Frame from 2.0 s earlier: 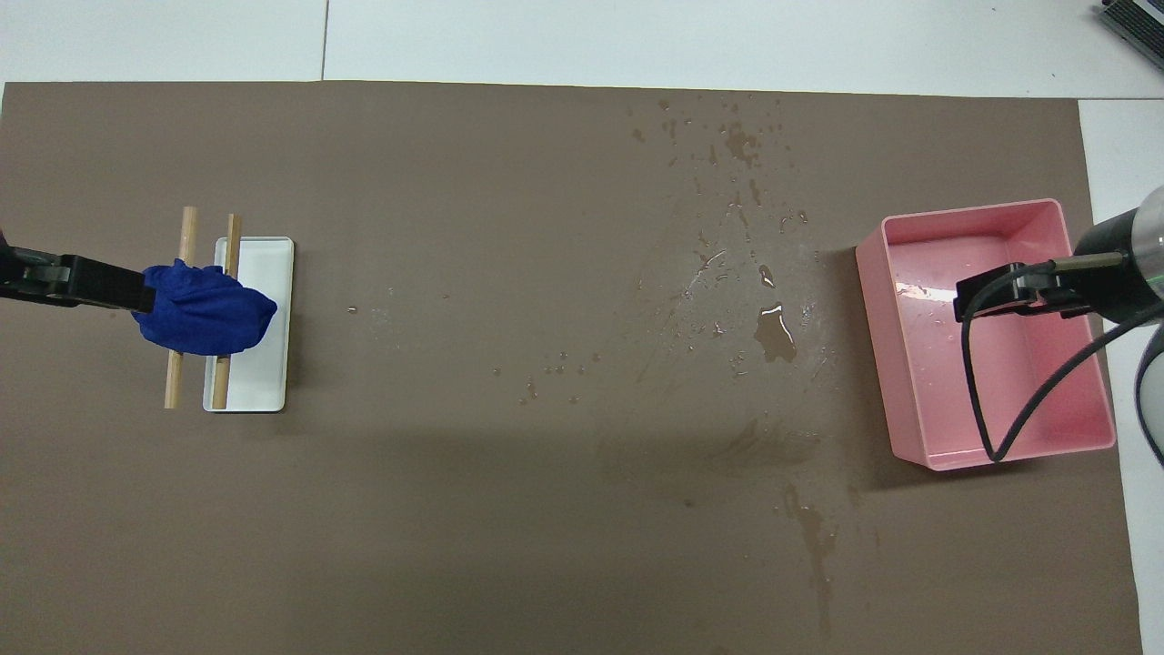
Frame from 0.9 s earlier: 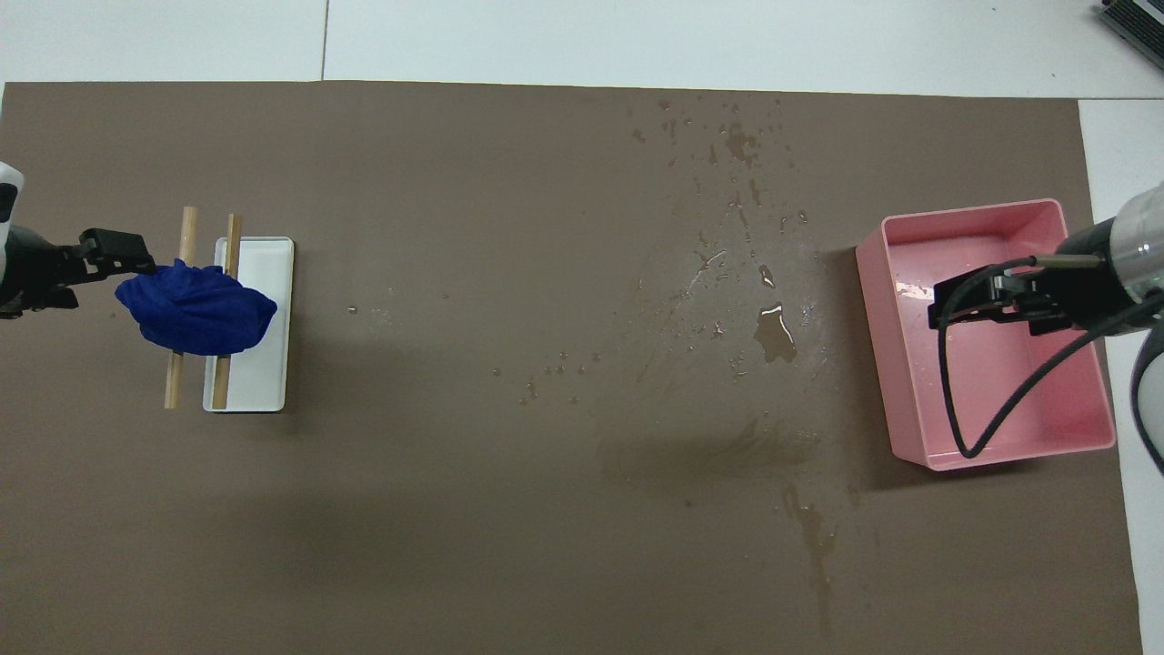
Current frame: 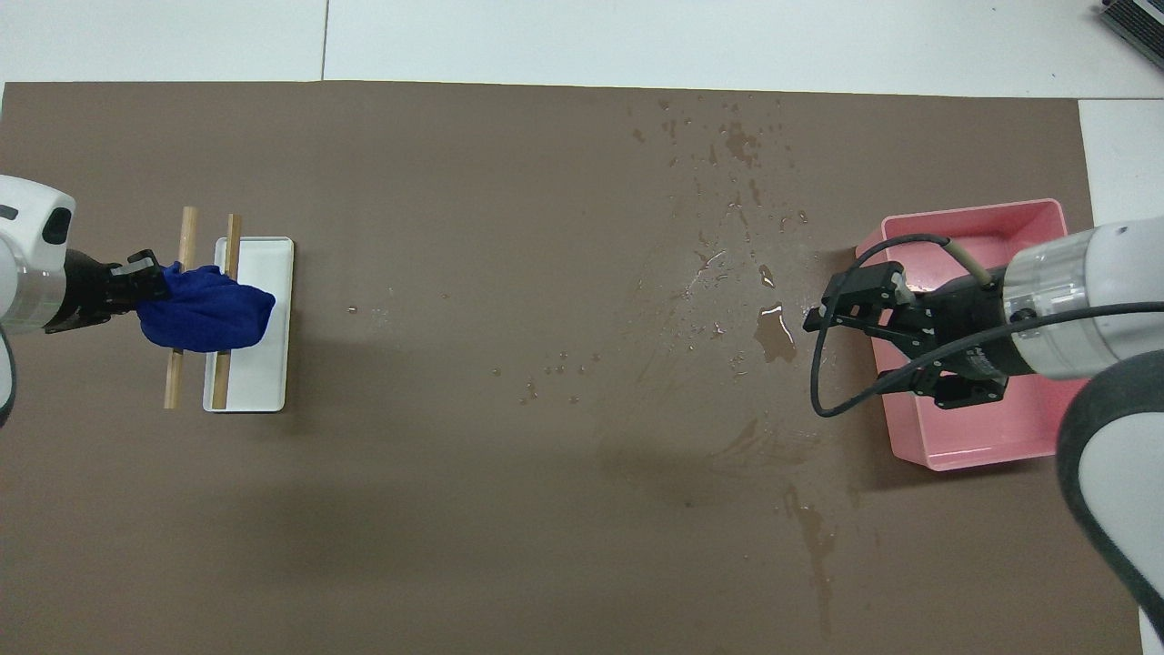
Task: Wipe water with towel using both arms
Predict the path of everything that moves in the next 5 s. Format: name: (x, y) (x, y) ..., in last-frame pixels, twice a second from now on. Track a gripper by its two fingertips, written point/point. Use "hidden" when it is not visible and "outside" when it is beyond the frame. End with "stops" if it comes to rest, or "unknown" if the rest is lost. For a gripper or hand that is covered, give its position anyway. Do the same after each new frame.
blue towel: (206, 309) (229, 281) (388, 308) (494, 361) (534, 393) (547, 395) (583, 410) (677, 438) (796, 413) (814, 396) (805, 366)
robot's left gripper: (159, 291)/(143, 300) (172, 253)/(161, 265) (336, 276)/(328, 291) (457, 327)/(448, 343) (521, 387)/(511, 402) (541, 371)/(532, 387) (557, 380)/(542, 404) (487, 311)/(422, 371) (297, 290)/(206, 301) (183, 312)/(78, 303) (174, 323)/(69, 312)
robot's right gripper: (874, 381)/(808, 325) (720, 397)/(676, 318) (615, 410)/(586, 324) (557, 408)/(537, 322) (546, 404)/(530, 321) (539, 375)/(532, 348) (566, 395)/(561, 388) (672, 436)/(664, 433) (800, 416)/(792, 419) (837, 401)/(830, 404) (807, 355)/(800, 357)

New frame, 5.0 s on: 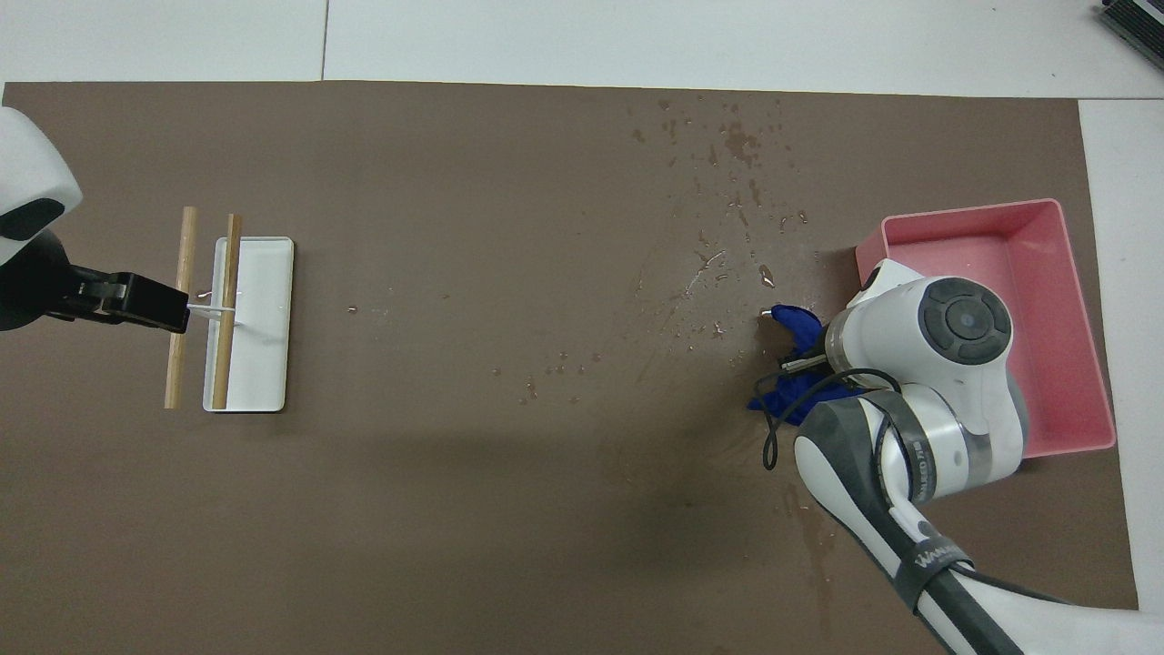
blue towel: (806, 369) (790, 325) (769, 281) (757, 284) (760, 309) (770, 360) (777, 420) (800, 426) (963, 396) (1023, 319) (989, 321)
robot's right gripper: (809, 358)/(803, 360) (785, 290)/(778, 291) (768, 234)/(761, 236) (745, 277)/(739, 278) (752, 321)/(746, 322) (755, 384)/(749, 385) (757, 434)/(750, 434) (786, 428)/(778, 428) (974, 396)/(964, 397) (1067, 316)/(1058, 319) (1057, 296)/(1023, 310)

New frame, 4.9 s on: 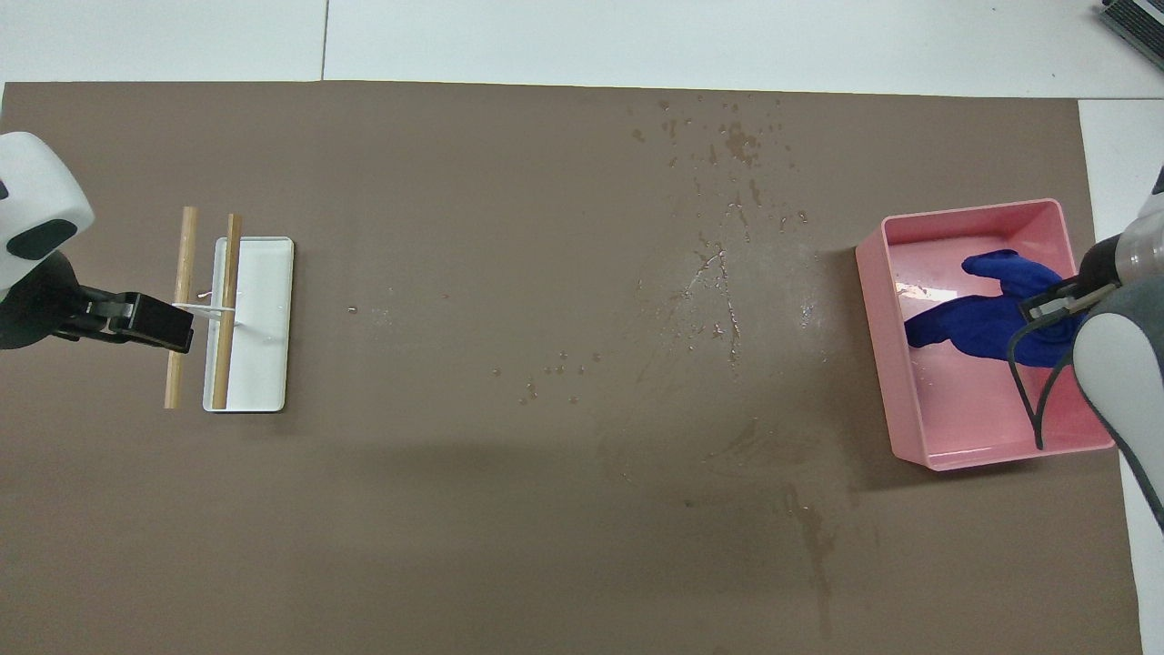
blue towel: (1002, 315) (940, 343) stops
robot's right gripper: (1047, 301)/(1027, 309) (1136, 263)/(1044, 303) (1110, 304)/(1000, 327) (1075, 292)/(965, 310) (1067, 261)/(958, 276) (1069, 286)/(959, 294) (1054, 291)/(944, 302) (1046, 292)/(935, 302) (1053, 291)/(941, 300) (1045, 302)/(934, 313) (1047, 346)/(935, 352)

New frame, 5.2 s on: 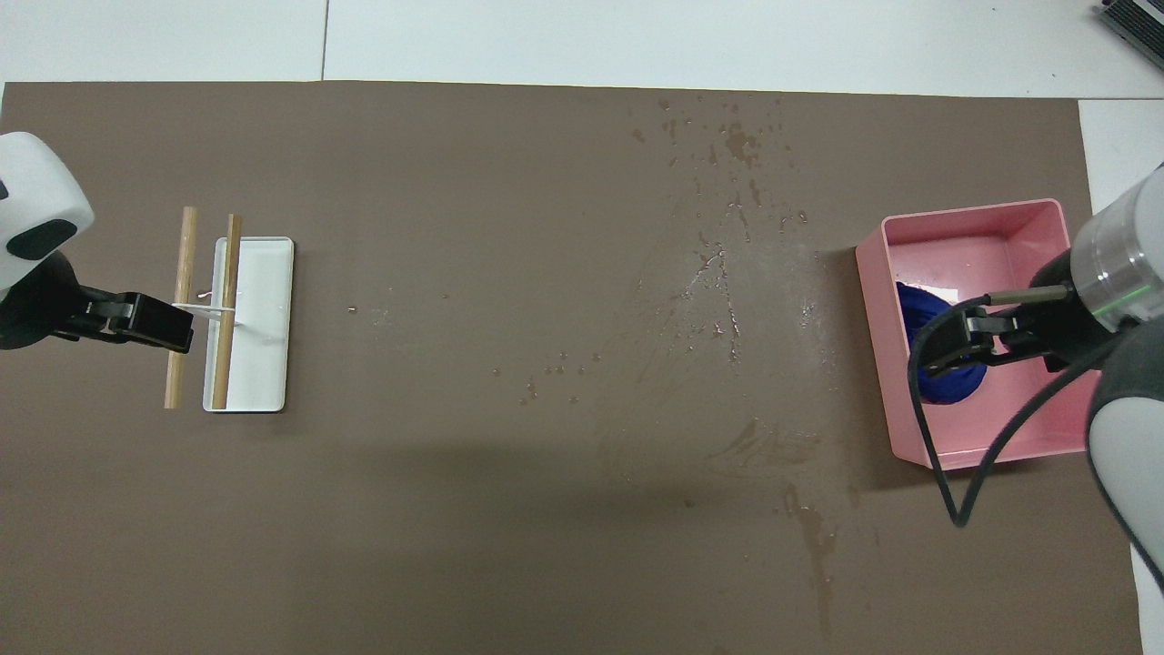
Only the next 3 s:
robot's right gripper: (1046, 361)/(933, 367) (1048, 365)/(936, 370) (1042, 339)/(932, 342) (1084, 333)/(979, 329) (1090, 321)/(984, 317) (1123, 311)/(1018, 307) (1140, 297)/(1035, 294)

